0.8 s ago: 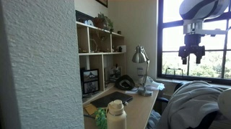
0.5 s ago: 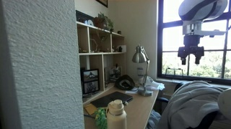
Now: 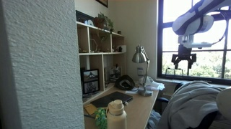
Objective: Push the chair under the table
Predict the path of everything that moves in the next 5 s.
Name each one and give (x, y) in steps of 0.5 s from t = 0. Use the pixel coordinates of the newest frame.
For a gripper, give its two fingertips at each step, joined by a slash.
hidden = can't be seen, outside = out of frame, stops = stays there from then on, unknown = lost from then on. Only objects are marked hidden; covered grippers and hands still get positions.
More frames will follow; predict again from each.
office chair draped with gray sweatshirt: (191, 109) (191, 109) (191, 109) (191, 109) (191, 109) (191, 109) (190, 109) (187, 109) (180, 109) (173, 110) (172, 110)
gripper: (189, 68)/(176, 69) (191, 75)/(179, 75) (193, 82)/(181, 82) (200, 86)/(188, 85) (199, 87)/(187, 86) (193, 92)/(181, 88) (189, 91)/(179, 86) (187, 92)/(176, 89) (179, 94)/(169, 91) (172, 95)/(161, 92) (172, 94)/(162, 92)

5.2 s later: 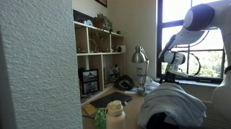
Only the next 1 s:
gripper: (172, 93)/(162, 90) (174, 77)/(164, 74) (180, 57)/(170, 55)

